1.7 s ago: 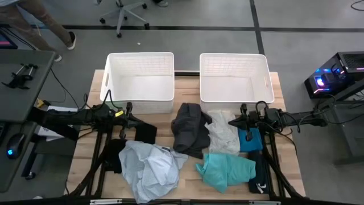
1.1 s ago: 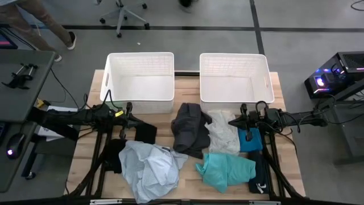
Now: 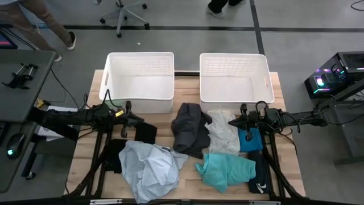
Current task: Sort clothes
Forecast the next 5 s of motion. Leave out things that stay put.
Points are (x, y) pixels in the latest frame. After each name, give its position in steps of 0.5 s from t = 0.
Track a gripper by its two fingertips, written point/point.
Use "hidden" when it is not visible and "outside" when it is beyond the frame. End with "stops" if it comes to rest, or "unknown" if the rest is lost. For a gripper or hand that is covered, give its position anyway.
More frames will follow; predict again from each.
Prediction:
teal garment: (225, 171) (225, 171) (225, 171) (225, 171) (225, 171) (225, 171) (224, 170) (220, 166) (218, 157) (220, 131) (223, 104)
robot's right gripper: (229, 123)/(229, 123) (232, 118)/(232, 118) (233, 125)/(233, 125) (246, 158)/(249, 157) (223, 177)/(222, 170) (231, 172)/(230, 164) (231, 174)/(231, 163) (228, 173)/(229, 166) (215, 166)/(215, 165) (220, 85)/(220, 84) (237, 76)/(237, 76)

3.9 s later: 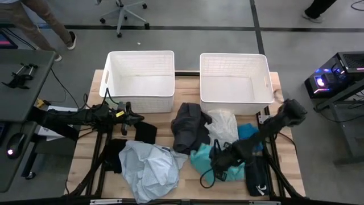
teal garment: (217, 163) (220, 136) (222, 109) (224, 88) (222, 88) stops
robot's left gripper: (144, 118)/(144, 118) (144, 117)/(144, 117) (144, 117)/(144, 117) (144, 117)/(144, 117) (144, 118)/(144, 118) (138, 116)/(138, 116) (140, 116)/(140, 116) (160, 123)/(160, 123) (183, 128)/(185, 130) (201, 135)/(199, 143) (189, 136)/(187, 145)
robot's right gripper: (218, 167)/(218, 166) (211, 103)/(211, 103) (238, 68)/(239, 68) (226, 91)/(228, 91) (228, 84)/(234, 82) (215, 80)/(221, 76) (212, 90)/(217, 84) (217, 103)/(222, 97) (220, 110)/(222, 102) (224, 109)/(226, 101) (228, 106)/(231, 98)

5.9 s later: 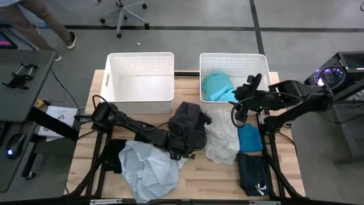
dark gray garment: (189, 129) (184, 127) (156, 99) (125, 67) (126, 68) (135, 78) (143, 87) stops
white lace garment: (222, 137) (222, 137) (222, 137) (222, 137) (222, 137) (222, 137) (222, 137) (222, 137) (221, 137) (218, 136) (211, 140)
robot's left gripper: (184, 136)/(183, 143) (181, 133)/(181, 133) (178, 98)/(178, 98) (131, 47)/(131, 47) (138, 71)/(139, 72) (151, 73)/(155, 76) (139, 72)/(146, 77) (142, 71)/(148, 74) (150, 79)/(157, 83) (158, 86)/(164, 90) (159, 88)/(165, 93)
robot's right gripper: (229, 102)/(232, 94) (223, 99)/(227, 91) (221, 93)/(225, 86) (222, 95)/(226, 87) (221, 92)/(225, 83) (217, 78)/(223, 73) (209, 103)/(214, 99) (232, 129)/(235, 122) (239, 151)/(238, 140) (221, 139)/(225, 129) (215, 137)/(216, 136)

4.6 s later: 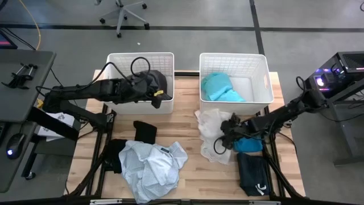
white lace garment: (216, 136) (210, 141) (198, 112) (218, 99) (238, 87) stops
bright blue cloth: (248, 139) (246, 140) (243, 140) (243, 140) (243, 140) (243, 140) (243, 140) (243, 140) (243, 140) (243, 140) (234, 134)
robot's left gripper: (159, 88)/(164, 92) (160, 88)/(165, 93) (163, 85)/(168, 91) (164, 84)/(169, 90) (165, 85)/(170, 91) (165, 85)/(170, 91) (165, 85)/(169, 91) (164, 86)/(169, 92) (164, 89)/(169, 95) (170, 95)/(174, 101) (170, 96)/(174, 102)
robot's right gripper: (219, 138)/(223, 129) (215, 141)/(216, 140) (208, 106)/(208, 105) (239, 66)/(240, 65) (244, 89)/(249, 86) (241, 72)/(249, 69) (232, 92)/(240, 90) (232, 71)/(240, 68) (227, 108)/(231, 101) (237, 140)/(242, 132) (242, 143)/(249, 138)

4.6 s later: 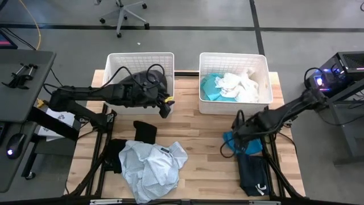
bright blue cloth: (243, 140) (231, 132) (219, 124) (218, 112) (234, 92) (236, 84) stops
black sock: (146, 134) (146, 134) (146, 134) (146, 134) (146, 134) (146, 134) (146, 134) (146, 134) (162, 128) (161, 75) (148, 63)
robot's left gripper: (170, 95)/(174, 101) (170, 96)/(174, 102) (170, 96)/(174, 102) (171, 98)/(175, 105) (170, 108)/(173, 115) (150, 125)/(155, 130) (141, 134)/(148, 135) (143, 134)/(146, 135) (158, 129)/(158, 129) (161, 71)/(161, 72) (148, 73)/(148, 73)
robot's right gripper: (239, 143)/(244, 136) (240, 144)/(247, 140) (232, 139)/(232, 139) (225, 85)/(226, 85) (240, 83)/(241, 82) (235, 72)/(243, 68) (232, 76)/(237, 70) (231, 78)/(236, 72) (231, 77)/(236, 71) (231, 75)/(236, 69) (231, 77)/(236, 74)

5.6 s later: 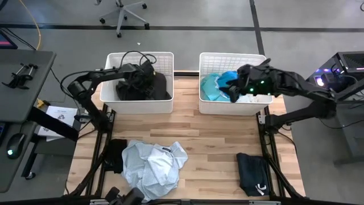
navy drawstring shorts: (253, 174) (253, 174) (253, 174) (252, 175) (224, 161) (198, 134) (195, 122) (194, 122) (185, 106) (167, 99) (150, 92)
robot's left gripper: (142, 88)/(143, 89) (142, 76)/(145, 77) (156, 77)/(158, 80) (162, 92)/(163, 96) (164, 106)/(164, 110) (180, 116)/(179, 122) (198, 114)/(197, 124) (197, 122)/(197, 122) (178, 95)/(178, 96) (130, 66)/(131, 66) (147, 88)/(150, 89)
robot's right gripper: (220, 88)/(225, 83) (220, 103)/(225, 98) (239, 165)/(248, 160) (240, 180)/(249, 177) (219, 161)/(219, 160) (200, 133)/(200, 133) (202, 124)/(202, 124) (203, 123)/(203, 122) (209, 110)/(210, 101) (210, 77)/(215, 68) (195, 95)/(200, 88)

